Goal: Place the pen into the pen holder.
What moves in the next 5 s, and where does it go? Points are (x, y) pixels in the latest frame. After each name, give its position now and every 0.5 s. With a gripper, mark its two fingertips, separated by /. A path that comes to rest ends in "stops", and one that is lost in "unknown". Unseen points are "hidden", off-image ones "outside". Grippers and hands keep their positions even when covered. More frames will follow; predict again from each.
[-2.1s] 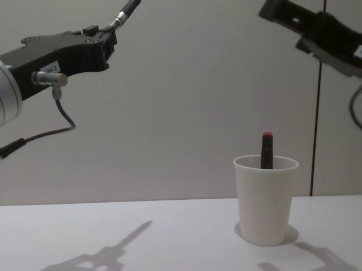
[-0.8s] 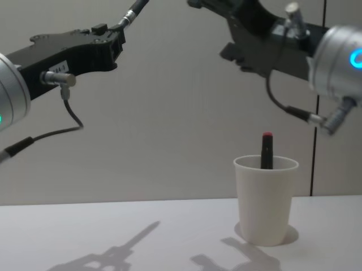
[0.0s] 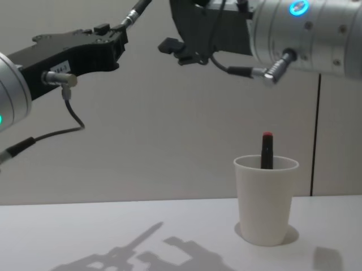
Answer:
black pen with silver band: (128, 21) (144, 27) (139, 30) (132, 31) (130, 31) (132, 31) (133, 31) (133, 30) (132, 30) (135, 24) (139, 16)
left gripper: (123, 33)/(106, 32) (137, 39)/(121, 36) (132, 43)/(116, 40) (125, 44)/(108, 41) (123, 44)/(106, 41) (124, 44)/(107, 41) (125, 44)/(108, 41) (125, 44)/(109, 41) (125, 44)/(109, 41) (134, 45)/(102, 41) (144, 45)/(93, 41)
right gripper: (158, 0)/(164, 46) (147, 0)/(150, 45) (148, 0)/(152, 52) (144, 0)/(150, 53) (138, 0)/(146, 53) (134, 0)/(143, 54) (123, 5)/(137, 46) (118, 10)/(133, 39) (123, 18)/(133, 35) (128, 12)/(137, 27) (133, 3)/(143, 18)

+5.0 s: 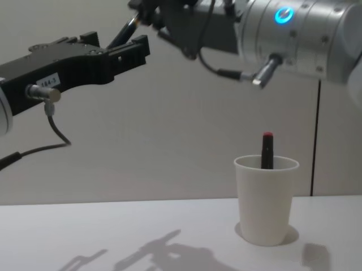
black pen with silver band: (139, 16) (186, 2) (242, 2) (281, 21) (303, 62) (292, 93) (266, 62) (258, 71) (253, 92) (250, 118) (255, 166)
right gripper: (133, 3)/(143, 18) (188, 0)/(196, 0) (242, 0)/(249, 0) (278, 8)/(285, 11) (296, 52)/(305, 56) (285, 89)/(294, 90) (259, 60)/(269, 59) (250, 68)/(260, 67) (245, 88)/(255, 88) (239, 108)/(252, 106) (232, 124)/(257, 118)

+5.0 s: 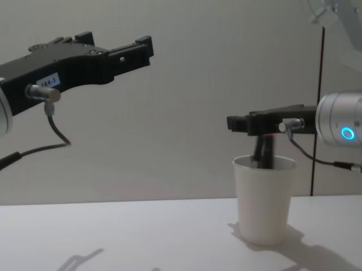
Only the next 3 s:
black pen with silver band: (255, 166) (265, 176) stops
left gripper: (148, 46)/(88, 41) (148, 46)/(88, 41) (149, 46)/(88, 41) (157, 69)/(99, 61) (176, 123)/(121, 109) (180, 138)/(126, 120) (180, 139)/(127, 121)
right gripper: (232, 124)/(257, 118) (229, 115)/(259, 111) (285, 49)/(314, 47) (334, 0)/(359, 0) (354, 16)/(361, 23) (331, 91)/(361, 95) (316, 142)/(361, 135)

